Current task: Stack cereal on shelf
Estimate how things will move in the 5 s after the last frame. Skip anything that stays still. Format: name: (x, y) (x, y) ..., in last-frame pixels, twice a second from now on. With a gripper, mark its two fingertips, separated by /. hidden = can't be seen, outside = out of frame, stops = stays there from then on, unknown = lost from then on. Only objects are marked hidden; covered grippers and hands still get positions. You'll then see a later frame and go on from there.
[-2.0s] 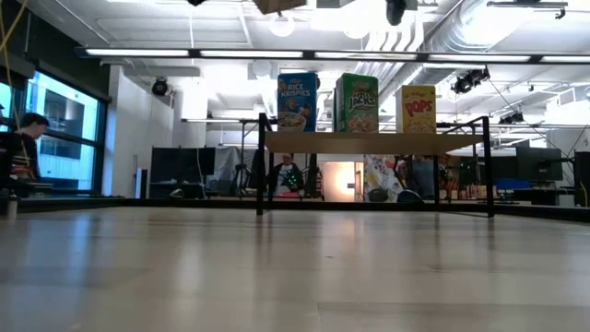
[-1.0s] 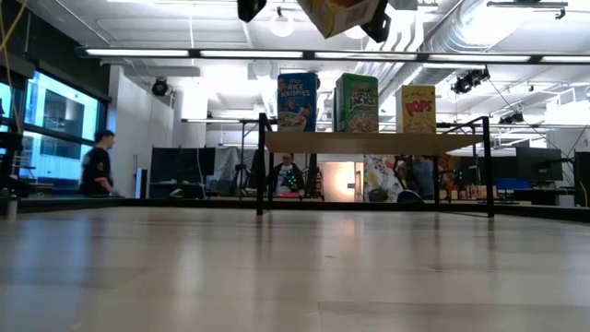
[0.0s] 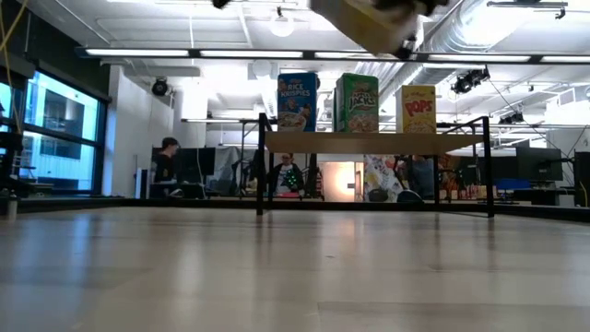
yellow Corn Pops cereal box: (364, 11) (407, 46) (425, 81) (432, 93) (436, 98) (449, 99) (447, 99) (438, 100) (431, 100) (429, 98) (423, 102)
robot's right gripper: (371, 10)/(368, 28) (410, 45)/(410, 58) (419, 96)/(426, 102) (431, 110)/(439, 114) (428, 110)/(442, 116) (433, 101)/(448, 106) (425, 96)/(436, 99) (420, 88)/(428, 91) (403, 93)/(406, 94) (411, 88)/(414, 90) (407, 99)/(412, 102)

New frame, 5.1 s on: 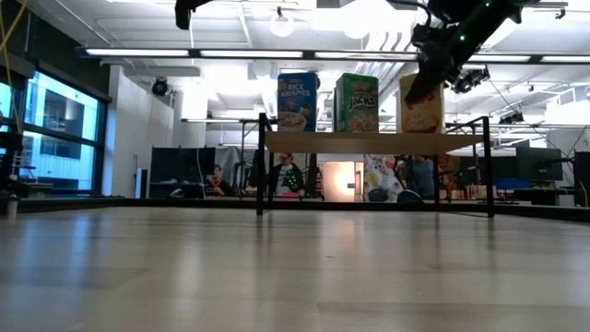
robot's left gripper: outside outside outside outside outside outside (152, 25)/(152, 25) (155, 36)/(155, 36) (154, 58)/(154, 58) (148, 70)/(148, 70) (148, 71)/(148, 70)
robot's right gripper: (407, 100)/(412, 103) (409, 65)/(413, 69) (433, 50)/(436, 58) (420, 94)/(420, 94) (423, 79)/(423, 79) (406, 41)/(406, 41) (407, 43)/(407, 43) (410, 41)/(410, 41) (411, 33)/(411, 33) (443, 20)/(443, 20) (450, 17)/(450, 17)

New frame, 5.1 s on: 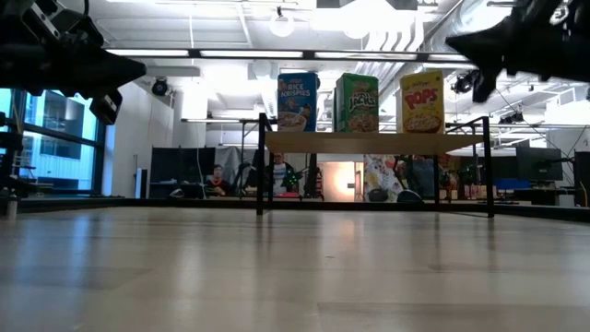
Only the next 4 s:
robot's right gripper: (445, 38)/(445, 38) (441, 103)/(441, 103) (452, 115)/(452, 115) (451, 112)/(451, 112) (454, 91)/(454, 91) stops

